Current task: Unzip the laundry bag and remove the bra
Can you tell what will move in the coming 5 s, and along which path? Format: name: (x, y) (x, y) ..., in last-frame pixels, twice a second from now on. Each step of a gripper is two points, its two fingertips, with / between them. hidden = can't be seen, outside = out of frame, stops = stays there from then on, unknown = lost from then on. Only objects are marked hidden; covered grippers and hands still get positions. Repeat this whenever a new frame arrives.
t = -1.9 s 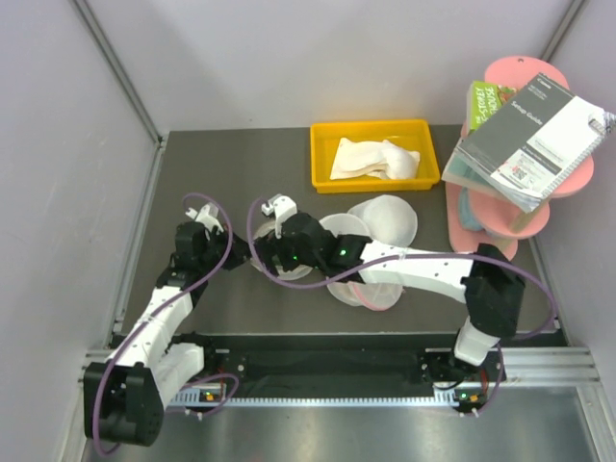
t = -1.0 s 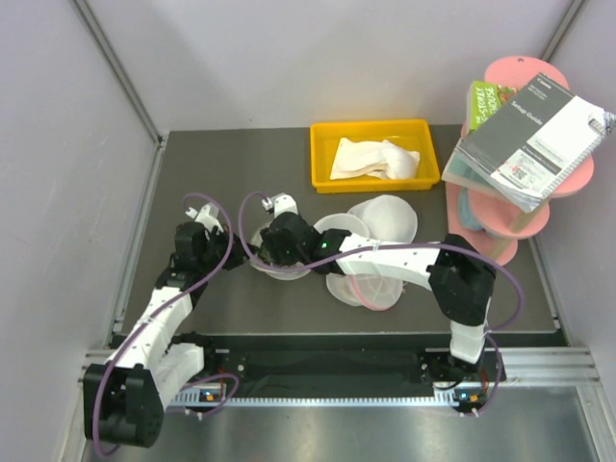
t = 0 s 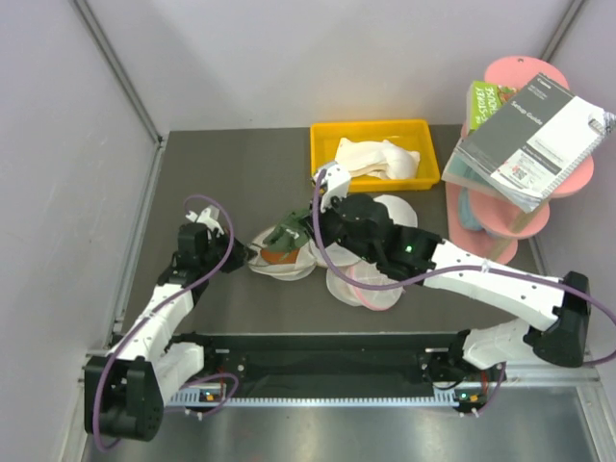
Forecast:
dark green bra: (288, 234) (339, 183) (364, 128) (348, 120) (354, 136) (360, 147) stops
robot's right gripper: (302, 218)/(302, 217) (352, 174)/(352, 174) (367, 119)/(367, 119) (351, 110)/(355, 109) (335, 136)/(366, 128) (271, 199)/(292, 179) (266, 253)/(279, 239) (272, 263)/(289, 248) (271, 269)/(290, 251) (270, 263)/(291, 249) (272, 257)/(294, 244)

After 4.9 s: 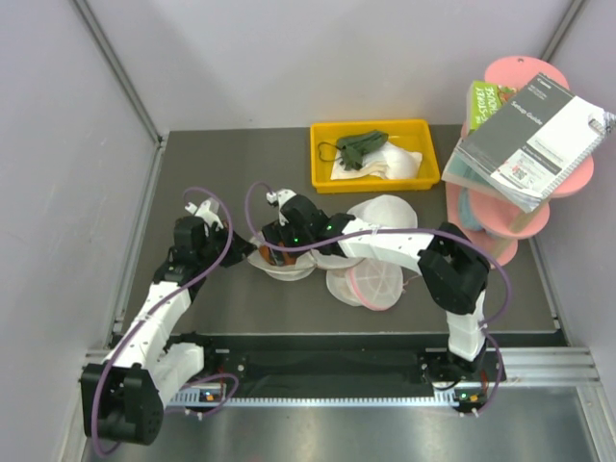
orange bra with black straps: (280, 253) (281, 254) hidden (284, 250) (285, 251) (285, 254) (285, 257) (282, 252) (281, 244) (281, 239) (279, 237)
robot's right gripper: (271, 257)/(293, 244) (270, 265)/(293, 248) (279, 268)/(294, 257) (285, 257)/(285, 256) (280, 252)/(282, 251) (282, 257)/(283, 257) (279, 258)/(286, 254) (285, 256)/(285, 256) (283, 250)/(283, 250) (286, 237)/(286, 237) (276, 230)/(276, 230)

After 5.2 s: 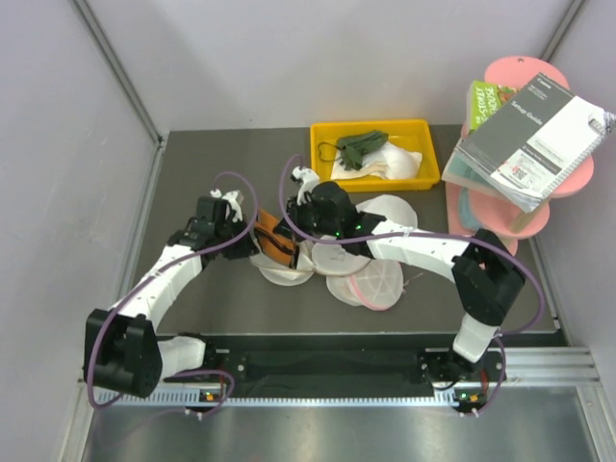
orange bra with black straps: (277, 239) (303, 205) (347, 158) (377, 117) (391, 115) (395, 149) (396, 159) stops
robot's right gripper: (275, 229)/(275, 229) (304, 200)/(305, 200) (352, 160)/(353, 160) (386, 105)/(387, 105) (392, 111)/(393, 111) (388, 115)/(408, 111) (368, 117)/(402, 108) (306, 190)/(336, 175) (356, 246)/(385, 244) (350, 254)/(372, 254) (351, 253)/(367, 253)

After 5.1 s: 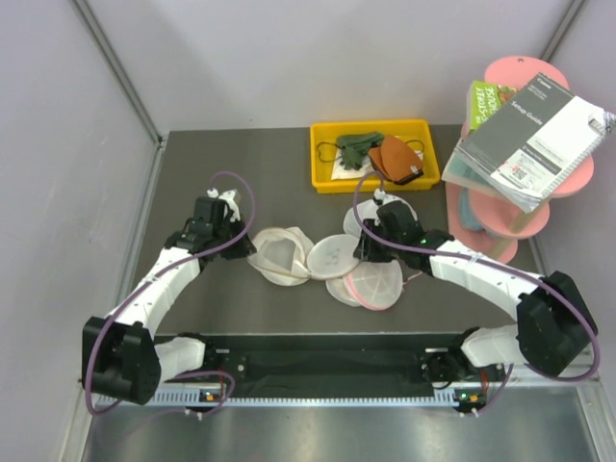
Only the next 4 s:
beige-trimmed mesh laundry bag: (306, 256) (302, 252) (287, 253) (283, 254) stops
robot's left gripper: (254, 250)/(254, 250) (255, 250)/(255, 250) (255, 255)/(255, 255) (254, 259)/(260, 257) (217, 257)/(246, 246) (205, 253)/(235, 242) (203, 247)/(233, 235) (210, 224)/(239, 215) (213, 204)/(241, 197)
robot's right gripper: (356, 253)/(364, 253) (354, 233)/(354, 233) (303, 232)/(303, 231) (277, 245)/(277, 245) (263, 252)/(268, 250) (249, 265)/(273, 248) (264, 249)/(290, 233) (328, 218)/(356, 212) (388, 202)/(420, 200)

